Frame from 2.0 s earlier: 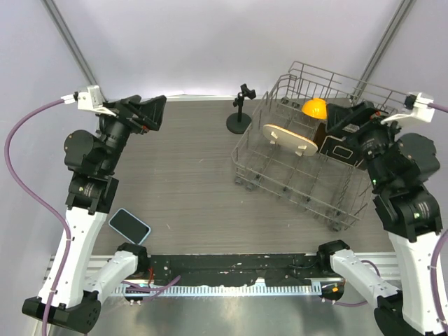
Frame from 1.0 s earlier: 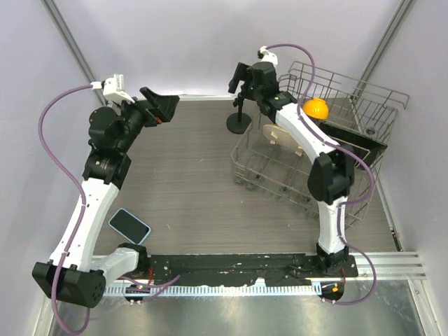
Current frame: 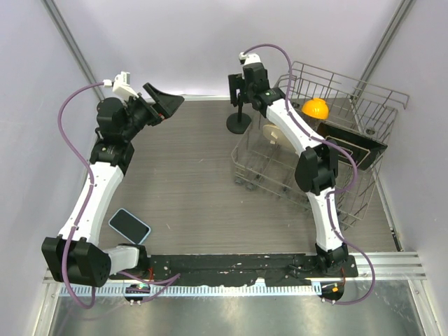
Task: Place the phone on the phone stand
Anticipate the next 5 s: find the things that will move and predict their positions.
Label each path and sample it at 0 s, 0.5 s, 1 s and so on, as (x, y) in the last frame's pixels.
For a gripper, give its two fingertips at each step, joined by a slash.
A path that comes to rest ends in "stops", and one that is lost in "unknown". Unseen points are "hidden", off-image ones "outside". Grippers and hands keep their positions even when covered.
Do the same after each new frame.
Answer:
black phone stand: (240, 110) (239, 110) (225, 113) (204, 124) (200, 132) (201, 132) (201, 132) (201, 132) (201, 132) (201, 133) (201, 139)
robot's left gripper: (168, 105)/(182, 97) (169, 105)/(183, 97) (170, 104)/(184, 96) (171, 106)/(185, 98) (161, 105)/(173, 95) (170, 106)/(183, 98) (191, 124)/(209, 123) (194, 125)/(210, 126) (195, 125)/(210, 127) (200, 124)/(205, 125) (198, 129)/(202, 130)
robot's right gripper: (234, 96)/(255, 92) (236, 94)/(249, 91) (223, 99)/(229, 97) (202, 114)/(208, 112) (195, 123)/(211, 122) (206, 105)/(228, 104) (236, 94)/(257, 96) (222, 100)/(242, 100) (222, 104)/(242, 103) (220, 106)/(240, 104) (220, 133)/(231, 123)

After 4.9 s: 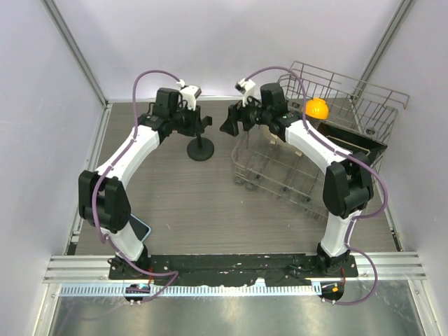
black phone stand: (200, 138) (206, 149) (208, 151) (207, 150) (206, 150) (203, 147) (208, 142) (211, 141) (214, 140) stops
robot's left gripper: (199, 128)/(203, 130) (205, 134)/(208, 136) (207, 137)/(211, 139) (207, 139)/(210, 142) (191, 128)/(205, 131) (172, 105)/(192, 105) (186, 127)/(202, 124) (193, 137)/(206, 131) (199, 129)/(204, 125) stops
robot's right gripper: (221, 129)/(233, 119) (214, 135)/(221, 124) (211, 145)/(215, 137) (211, 142)/(214, 134) (208, 142)/(210, 139) (203, 140)/(207, 136) (207, 136)/(211, 133) (210, 135)/(214, 132) (213, 134)/(218, 131) stops

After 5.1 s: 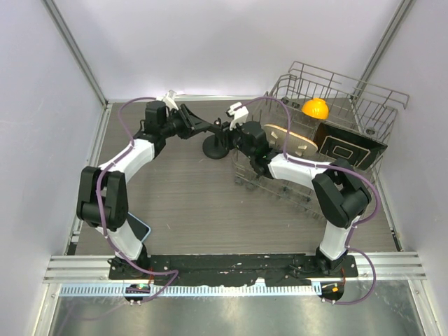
phone with light blue case: (130, 226) (130, 226) (130, 226) (130, 226) (130, 226) (130, 226) (130, 226) (130, 226) (130, 225) (132, 223) (132, 217)
black phone stand: (216, 139) (208, 146) (198, 151) stops
robot's left gripper: (203, 129)/(208, 125) (168, 139)/(182, 128) (120, 199)/(139, 178) (120, 242)/(134, 219) (127, 242)/(139, 218) (134, 242)/(144, 219) (140, 234)/(149, 216) (132, 229)/(141, 205) (133, 242)/(139, 219) (136, 234)/(140, 217) (135, 231)/(141, 212)
robot's right gripper: (217, 133)/(222, 130) (207, 138)/(212, 136) (199, 142)/(203, 139) (197, 146)/(202, 143) (196, 147)/(200, 143) (196, 148)/(200, 145) (197, 148)/(201, 144) (197, 147)/(202, 144) (199, 146)/(203, 143) (196, 146)/(204, 139) (195, 135)/(208, 124)

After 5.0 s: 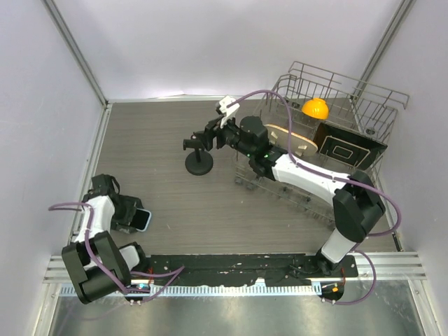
phone with light blue case: (132, 216) (149, 154) (168, 152) (174, 153) (178, 153) (191, 163) (201, 172) (200, 174) (193, 163) (189, 150) (184, 142)
robot's left gripper: (136, 228)/(141, 210) (147, 168)/(161, 158) (162, 163)/(181, 162) (166, 161)/(186, 163) (166, 159)/(186, 162) (164, 152)/(186, 157) (200, 166)/(209, 172) (208, 176)/(210, 178) (192, 158)/(194, 159) (197, 150)/(200, 152) (171, 135)/(191, 136)
robot's right gripper: (196, 133)/(209, 122) (199, 130)/(213, 119) (187, 126)/(197, 116) (177, 141)/(183, 135) (177, 141)/(178, 140) (193, 148)/(193, 146) (207, 161)/(206, 158) (208, 167)/(206, 161) (200, 173)/(194, 158) (190, 174)/(189, 172) (178, 162)/(178, 160)

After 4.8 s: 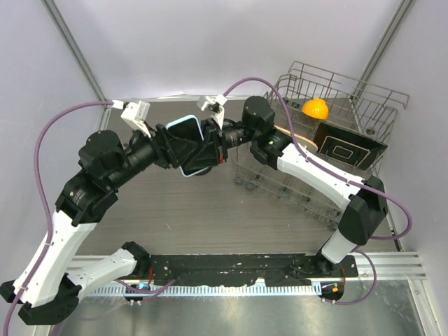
phone with light blue case: (189, 146) (180, 138) (182, 134) (184, 136) (186, 138) (187, 139) (188, 139) (178, 142) (134, 155) (124, 160) (130, 161)
robot's left gripper: (185, 139)/(197, 142) (162, 133)/(182, 130) (170, 127)/(182, 123) (183, 126)/(190, 124) (183, 123)/(189, 123) (180, 121)/(189, 121) (182, 118)/(189, 118) (174, 121)/(176, 121) (112, 140)/(116, 138) (115, 142)/(118, 140) (121, 141)/(124, 140)
robot's right gripper: (185, 167)/(184, 165) (178, 159)/(177, 158) (179, 156)/(178, 155) (182, 159)/(181, 158) (183, 161)/(182, 160) (184, 162)/(183, 161) (184, 162)/(183, 161) (179, 160)/(176, 154) (183, 140)/(195, 132) (194, 145)/(210, 138) (194, 146)/(209, 143)

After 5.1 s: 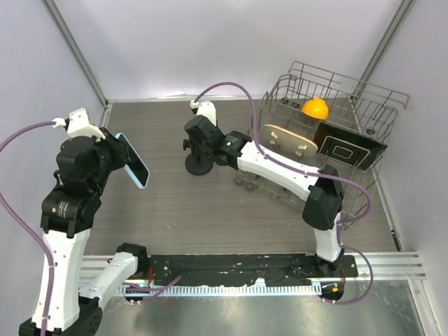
phone with light blue case: (132, 161) (133, 161) (133, 162) (134, 163) (135, 163) (139, 165) (169, 173) (195, 172) (211, 163) (213, 156) (216, 155)
robot's left gripper: (122, 143)/(125, 142) (123, 144)/(127, 142) (124, 144)/(127, 143) (123, 145)/(127, 144) (125, 146)/(128, 144) (130, 147)/(133, 146) (173, 154)/(175, 154) (201, 156)/(203, 159) (218, 150)/(219, 153) (222, 143)/(222, 146) (220, 143)/(221, 145)

